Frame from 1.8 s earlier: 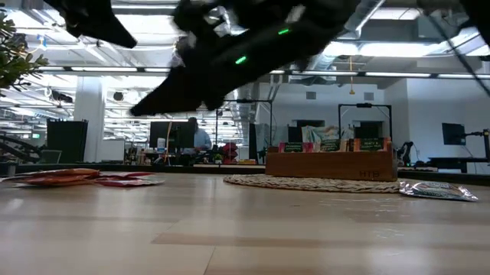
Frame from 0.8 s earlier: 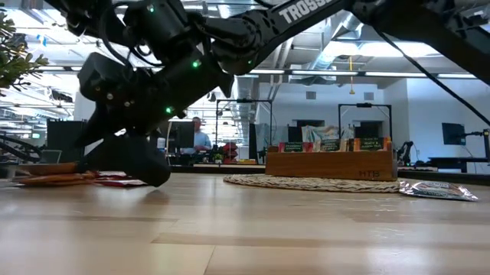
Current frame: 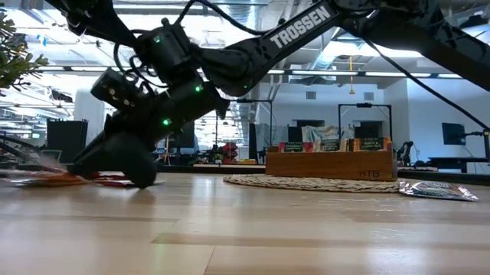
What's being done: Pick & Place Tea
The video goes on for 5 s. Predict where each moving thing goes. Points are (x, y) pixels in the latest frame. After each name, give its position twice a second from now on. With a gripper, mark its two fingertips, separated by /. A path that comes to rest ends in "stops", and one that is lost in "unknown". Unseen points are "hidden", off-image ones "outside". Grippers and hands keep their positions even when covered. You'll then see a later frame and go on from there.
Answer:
orange tea packet: (42, 176) (31, 179) (167, 186) (288, 199) (311, 204) (310, 203) (308, 203) (337, 148) (318, 79) (315, 77) (312, 75)
orange tea packet: (40, 163) (42, 175) (159, 180) (260, 190) (276, 194) (274, 193) stops
orange tea packet: (50, 182) (38, 182) (145, 184) (207, 186) stops
red tea packet: (129, 182) (129, 182) (175, 182) (214, 183) stops
robot's left gripper: (137, 45)/(139, 44) (137, 45)/(139, 44) (137, 45)/(138, 44) (136, 46)/(138, 45) (136, 46)/(138, 44) (137, 46)/(138, 44) (137, 45)/(138, 44) (159, 36)/(160, 36) (252, 41)/(255, 36) (287, 84)/(296, 71) (291, 74)/(295, 68)
robot's right gripper: (63, 169)/(65, 162) (69, 185)/(72, 183) (190, 189)/(190, 189) (304, 171)/(304, 171) (322, 167)/(312, 183) (346, 203)/(335, 214) (343, 221)/(335, 217) (339, 145)/(339, 145) (326, 82)/(327, 82) (320, 79)/(321, 79) (316, 74)/(318, 74)

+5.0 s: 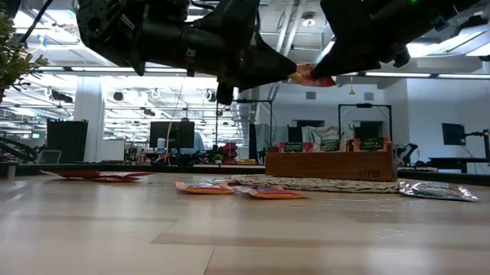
orange tea packet: (312, 75) (302, 97) (299, 125) (299, 125) (298, 127) (296, 130) (306, 127) (348, 116) (378, 113) (375, 131) (372, 147)
robot's left gripper: (291, 74)/(295, 68) (289, 90)/(289, 90) (286, 116)/(286, 116) (286, 114)/(286, 114) (285, 117)/(285, 117) (283, 119)/(283, 119) (285, 118)/(286, 118) (258, 104)/(260, 108) (262, 97)/(265, 100) stops
robot's right gripper: (316, 74)/(318, 74) (333, 95)/(337, 98) (324, 96)/(324, 98) (304, 129)/(303, 129) (316, 134)/(315, 134) (285, 97)/(286, 99) (288, 112)/(288, 112) (352, 90)/(352, 90) (383, 102)/(383, 102) (380, 118)/(380, 118) (378, 129)/(378, 129)

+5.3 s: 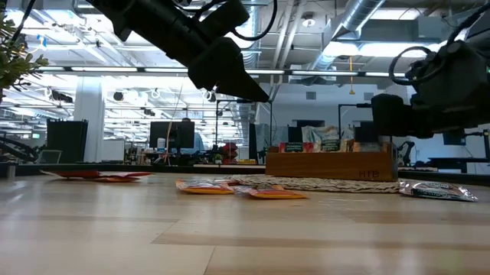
orange tea packet: (271, 193) (271, 193) (271, 193) (271, 193) (271, 193) (262, 192) (272, 189) (276, 169) (278, 153) stops
robot's left gripper: (263, 95)/(266, 99) (263, 96)/(266, 99) (257, 105)/(258, 110) (240, 118)/(233, 123) (217, 145)/(212, 148) (218, 146)/(212, 147) (217, 145)/(213, 149) (238, 137)/(236, 139) (259, 131)/(260, 130) (261, 142)/(261, 142) (261, 142)/(261, 142)
robot's right gripper: (372, 128)/(379, 128) (351, 107)/(364, 104) (360, 78)/(360, 88) (377, 117)/(370, 127) (288, 153)/(289, 158) (257, 195)/(256, 190) (274, 180)/(274, 180) (285, 124)/(285, 124) (282, 120)/(282, 120) (281, 119)/(281, 120) (278, 116)/(277, 118)

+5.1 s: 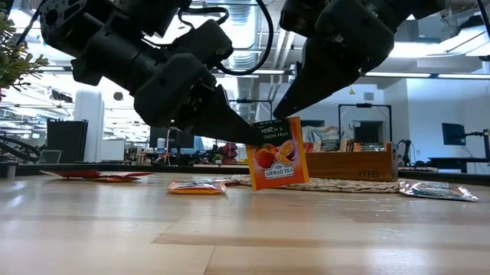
orange tea packet: (277, 154) (278, 152) (302, 144) (365, 121) (372, 140) (372, 151) (372, 158) stops
robot's left gripper: (261, 142)/(261, 142) (262, 141)/(262, 141) (245, 150)/(245, 152) (240, 152)/(241, 157) stops
robot's right gripper: (278, 115)/(276, 117) (273, 148)/(272, 147) (302, 141)/(302, 141) (363, 119)/(363, 119) (368, 138)/(368, 138) (366, 124)/(373, 124) (339, 52)/(340, 59) (358, 61)/(347, 80) outside/(477, 179) (467, 195)/(461, 199) (416, 174)/(412, 182)

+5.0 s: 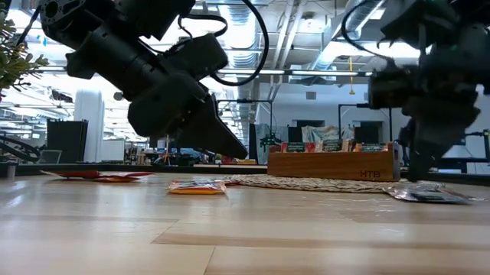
brown tea packet: (431, 195) (433, 195) (433, 195) (408, 191) (374, 182) (343, 172) (312, 124) (289, 101) (268, 86) (259, 84) (258, 91)
robot's left gripper: (243, 153)/(244, 156) (246, 151)/(246, 153) (247, 150)/(247, 153) (246, 151)/(246, 153) (248, 149)/(248, 151) (250, 145)/(251, 147) (253, 127)/(254, 133) (270, 94)/(273, 94) (270, 88)/(270, 88) (232, 99)/(232, 99) (237, 110)/(237, 110)
robot's right gripper: (416, 174)/(412, 182) (426, 162)/(420, 170) outside/(445, 181) (453, 208)/(425, 189) (406, 187)/(396, 178) (354, 163)/(353, 161) (319, 109)/(319, 109) (299, 31)/(299, 31) (300, 31)/(300, 31) (301, 51)/(283, 17) (269, 96)/(247, 63)

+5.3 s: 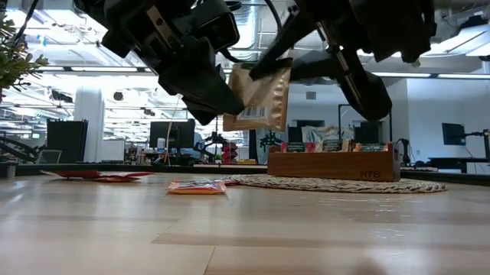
brown tea packet: (257, 95) (261, 94) (269, 106) (277, 118) (296, 85) (312, 43) (310, 50) (305, 73) (305, 74) (317, 85) (332, 98)
robot's left gripper: (237, 110)/(237, 110) (241, 103)/(238, 106) (267, 85)/(268, 92) (274, 105)/(274, 105) (285, 93)/(285, 93) (299, 23)/(299, 23) (289, 51)/(289, 50) (297, 51)/(297, 52) (303, 52)/(303, 52) (313, 54)/(313, 54) (329, 92)/(329, 92)
robot's right gripper: (259, 87)/(253, 78) (275, 87)/(275, 87) (292, 113)/(292, 113) (287, 111)/(287, 111) (350, 128)/(348, 120) (319, 54)/(322, 59) (320, 61)/(320, 61) (314, 83)/(315, 83) (315, 83)/(315, 83) (359, 45)/(361, 50) outside

